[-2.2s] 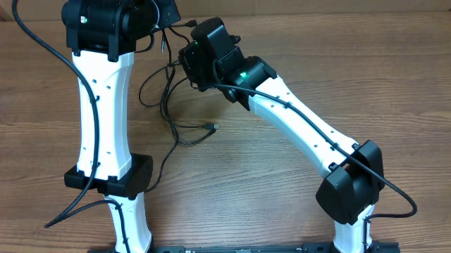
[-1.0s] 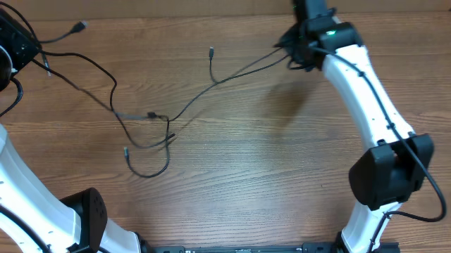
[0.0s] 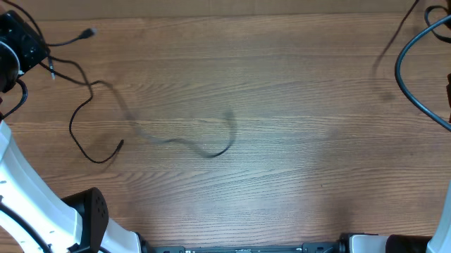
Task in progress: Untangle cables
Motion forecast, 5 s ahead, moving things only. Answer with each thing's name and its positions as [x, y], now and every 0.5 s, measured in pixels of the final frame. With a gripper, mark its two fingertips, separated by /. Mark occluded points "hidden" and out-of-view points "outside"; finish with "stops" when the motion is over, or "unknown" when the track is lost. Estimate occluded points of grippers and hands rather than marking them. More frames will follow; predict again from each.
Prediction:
black cable: [398, 32] [351, 27] hidden [435, 70] stops
black cable with wide plug: [82, 96] [100, 92] [110, 89] [113, 87] [113, 87] [114, 89] [113, 89] [114, 82] [167, 60] [218, 54] [231, 60]
black cable with silver plugs: [123, 104] [134, 108] [141, 109] [144, 109] [144, 109] [144, 109] [144, 109] [147, 103] [194, 95] [216, 95] [221, 97]
robot's left gripper: [30, 35]/[30, 35] [54, 33]/[54, 32] [80, 29]/[80, 29] [80, 26]/[80, 26] [81, 28]/[81, 28] [81, 29]/[82, 29] [81, 29]/[82, 29] [76, 14]/[76, 14] outside outside outside
robot's right gripper: outside outside outside outside outside outside/[450, 62] outside [369, 2]/[389, 19] [257, 25]/[281, 18] [225, 37]/[248, 17] [223, 32]/[247, 10]

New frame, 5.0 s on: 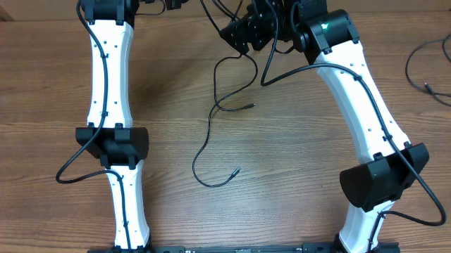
black cable with wide plug: [231, 60] [230, 60] [232, 58] [269, 48] [359, 32] [416, 70] [433, 91] [438, 157] [437, 129] [435, 136] [434, 130]
black cable with silver plugs: [221, 97] [215, 97] [204, 99] [204, 100] [201, 103] [197, 100] [210, 82] stops
robot's right gripper: [223, 32]/[247, 10] [232, 20]/[239, 13] [234, 19]/[234, 19] outside outside outside outside outside outside outside outside

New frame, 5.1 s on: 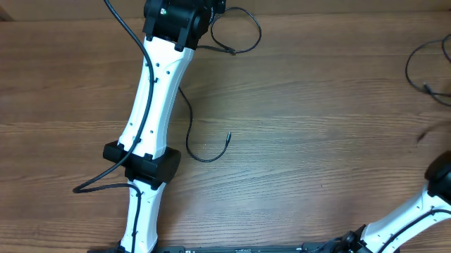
black cable with wide plug: [434, 129] [432, 102] [431, 93] [428, 95] [427, 109] [425, 122] stops
black cable with silver plugs: [209, 82] [209, 82] [209, 82] [209, 82] [209, 82] [209, 82] [209, 82] [209, 82] [211, 78] [218, 63] [226, 47]
robot's left gripper: outside outside outside outside outside outside outside outside [88, 11]/[133, 7] [92, 13]/[137, 8] [96, 15]/[140, 11]
robot's right gripper: outside outside outside outside outside outside [380, 16]/[400, 40] [222, 62]/[246, 61] [171, 103]/[194, 91] [181, 101]/[184, 99] [198, 81]/[198, 81]

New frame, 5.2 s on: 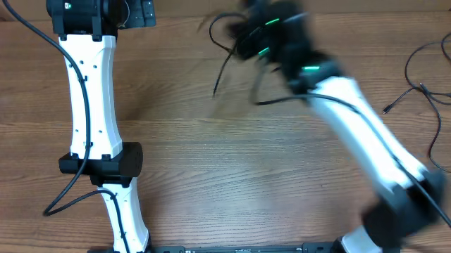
black cable with silver plugs: [229, 41] [297, 38] [363, 33] [407, 47] [436, 85] [445, 120] [432, 101] [431, 130] [429, 145] [427, 144] hidden
robot's left gripper: [103, 15]/[146, 11] [117, 15]/[158, 10] [121, 13]/[162, 8] [122, 10]/[163, 5] [125, 11]/[165, 5] [125, 13]/[166, 7] [126, 18]/[166, 12] [126, 18]/[166, 14] [126, 18]/[166, 14] [125, 16]/[166, 12] [125, 14]/[166, 13]
robot's right gripper: [238, 15]/[239, 15] outside outside outside outside outside outside outside outside outside [328, 26]/[369, 4]

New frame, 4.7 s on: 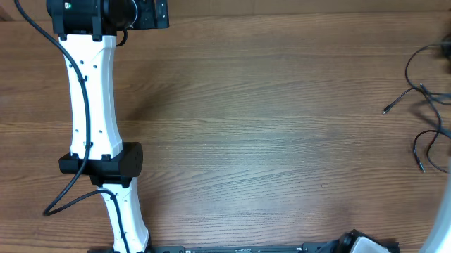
robot's left gripper: [125, 15]/[166, 12] [125, 16]/[166, 17] [126, 21]/[166, 21] [126, 21]/[166, 22] [126, 21]/[166, 23] [126, 24]/[167, 26] [126, 27]/[167, 28] stops
robot's right gripper: [423, 20]/outside [344, 31]/[389, 10] [386, 95]/outside [377, 93]/[431, 84] [381, 86]/[415, 94] [359, 114]/[398, 110] [340, 122]/[381, 110] [334, 122]/[376, 109] [319, 133]/[352, 130] [320, 160]/[351, 166] [324, 161]/[355, 169]

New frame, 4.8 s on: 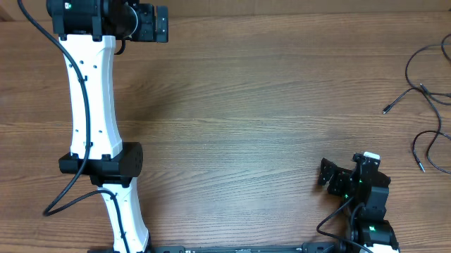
robot's left gripper: [126, 29]/[167, 29] [126, 31]/[167, 30] [126, 34]/[167, 31] [126, 34]/[167, 32] [126, 34]/[167, 32] [124, 6]/[165, 8] [83, 22]/[132, 26] [91, 95]/[139, 101] [112, 130]/[157, 140] [126, 139]/[166, 149] [123, 145]/[162, 151]
robot's right gripper: [324, 161]/[355, 169] [324, 159]/[356, 167] [320, 145]/[355, 145] stops

